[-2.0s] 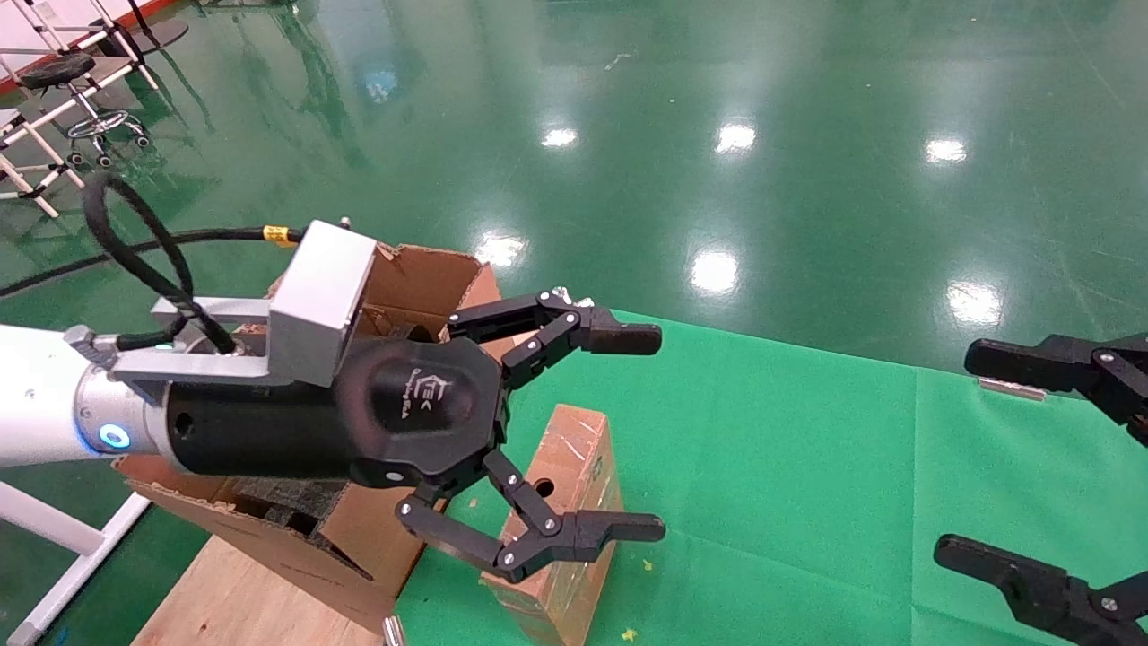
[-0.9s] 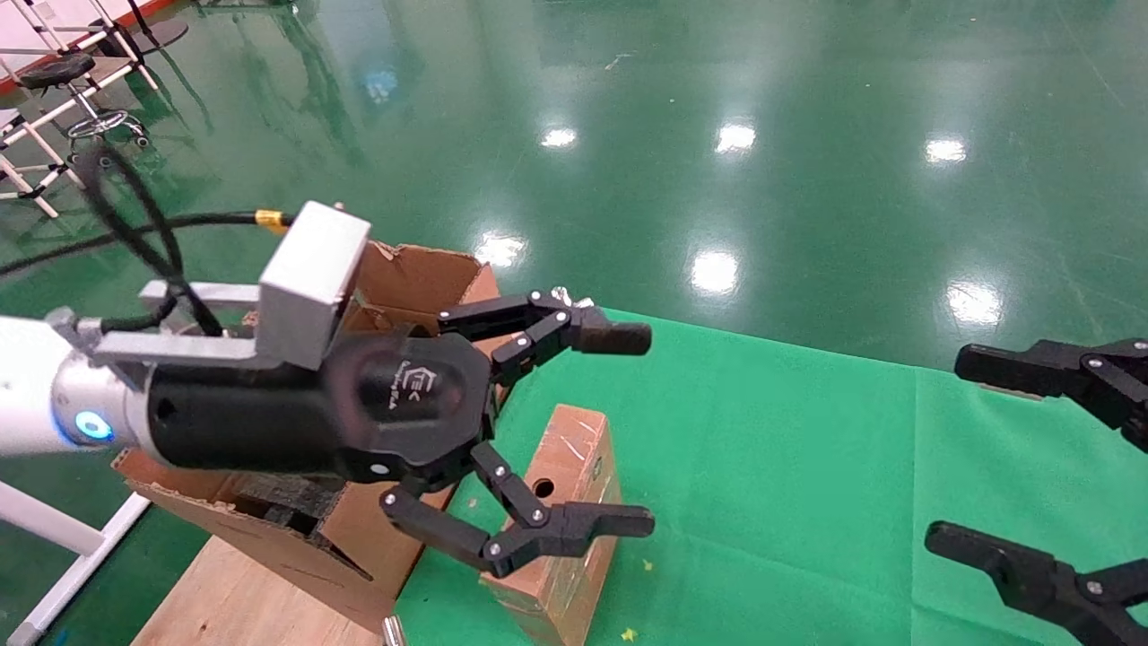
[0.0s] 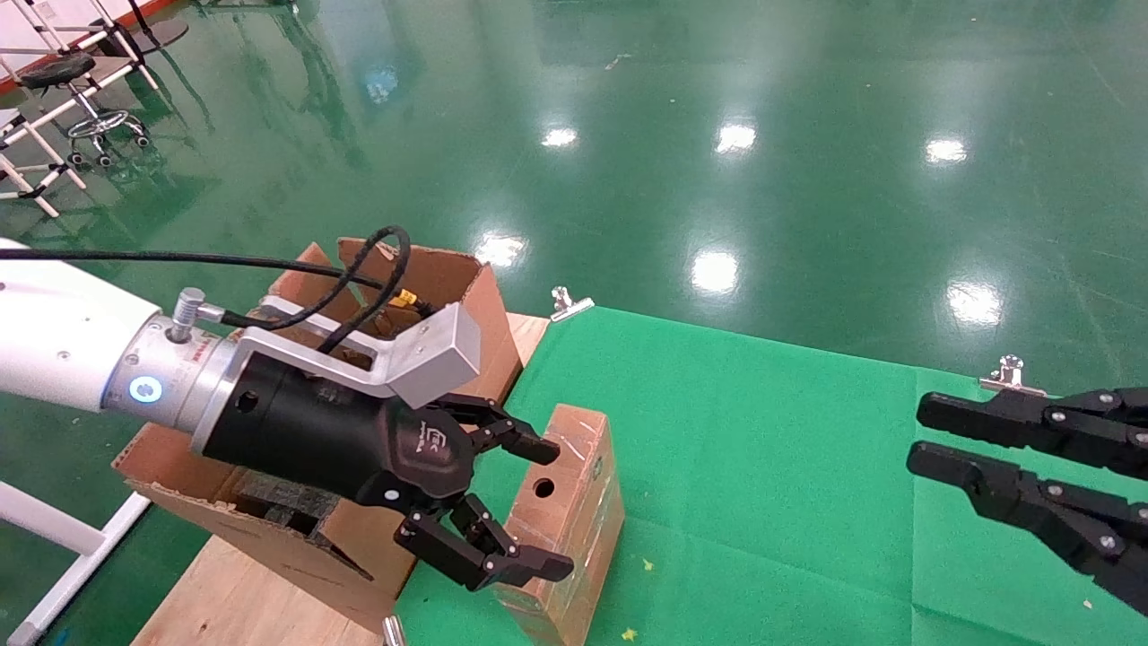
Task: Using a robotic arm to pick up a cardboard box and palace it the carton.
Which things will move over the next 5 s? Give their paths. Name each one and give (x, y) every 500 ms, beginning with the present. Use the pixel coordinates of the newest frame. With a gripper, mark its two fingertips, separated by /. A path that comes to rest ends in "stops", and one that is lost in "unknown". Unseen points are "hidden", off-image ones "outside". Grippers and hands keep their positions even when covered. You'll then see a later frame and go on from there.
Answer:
small taped cardboard box: (558, 528) (558, 528) (558, 528) (558, 528) (558, 528) (563, 531) (575, 522) (530, 412) (322, 304) (212, 317) (205, 369)
robot's left gripper: (568, 560)/(564, 462) (567, 537)/(550, 457) (569, 529)/(535, 466) (578, 558)/(540, 493) (583, 566)/(545, 501) (581, 560)/(551, 510) (575, 540)/(561, 516) (534, 342)/(527, 333) (313, 206)/(306, 201) (209, 307)/(201, 303) (195, 347)/(188, 344)
robot's right gripper: (1095, 520)/(1103, 458) (1092, 494)/(1094, 480) (1092, 491)/(1094, 482) (1092, 491)/(1094, 482) (1093, 500)/(1097, 473) (1102, 541)/(1115, 444) (1130, 589)/outside (1146, 610)/outside stops

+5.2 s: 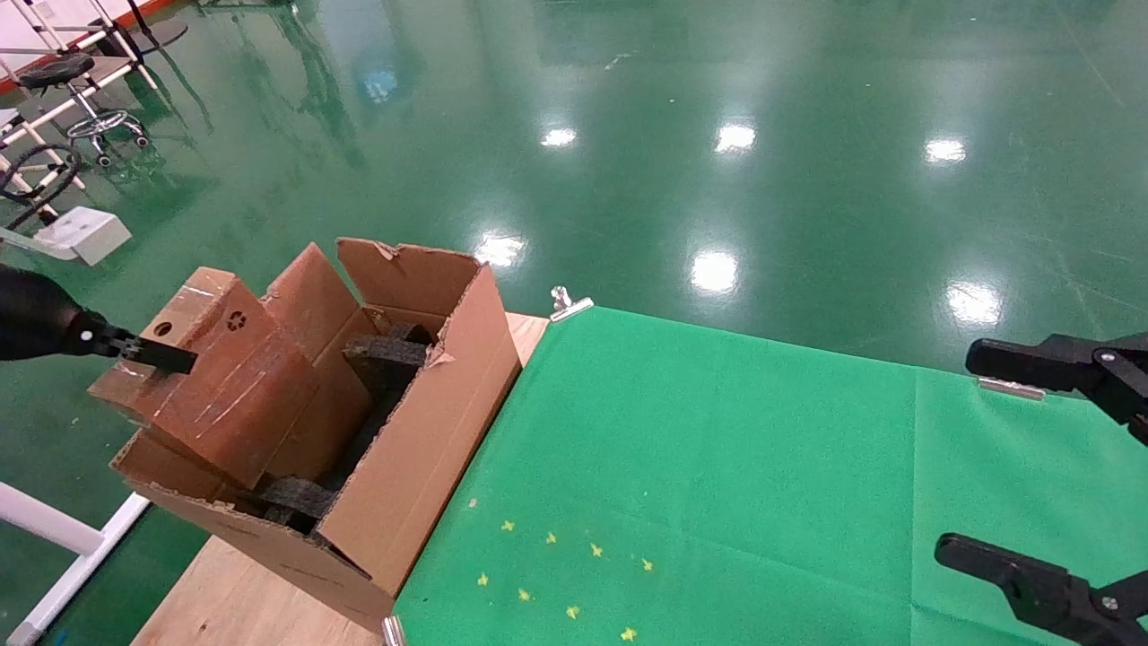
small taped cardboard box: (212, 379) (228, 379) (228, 345) (247, 354) (265, 386) (280, 400) (287, 405) (296, 413) (303, 418) (308, 421) (322, 437)
robot's left gripper: (199, 352)/(192, 349) (213, 353)/(206, 350) (216, 311)/(209, 308) (227, 327)/(220, 324) (246, 359)/(240, 357) (264, 371)/(259, 369) (276, 387)/(270, 385) (293, 400)/(288, 399) (299, 409)/(293, 408) (306, 405)/(292, 401) (318, 393)/(282, 382)

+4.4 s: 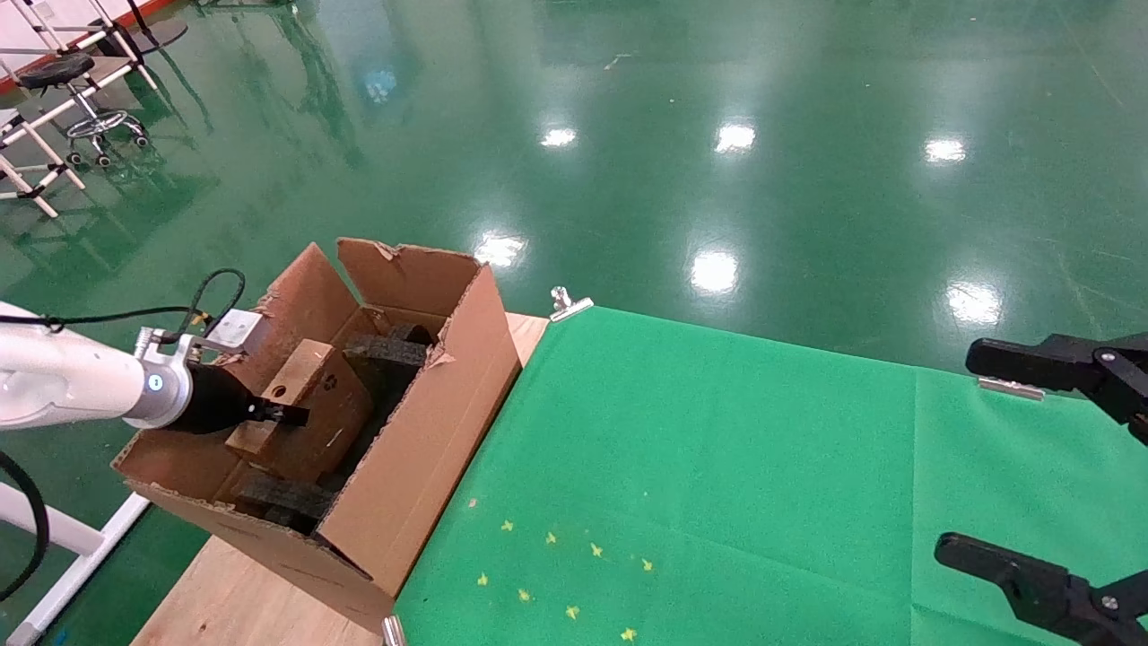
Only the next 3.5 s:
small taped cardboard box: (305, 418) (319, 434) (333, 449) stops
robot's left gripper: (303, 407)/(292, 403) (318, 398)/(287, 389) (313, 344)/(266, 328) (361, 250)/(313, 236) (447, 208)/(413, 206) (499, 233)/(469, 218) (564, 289)/(540, 245) (613, 362)/(598, 280)

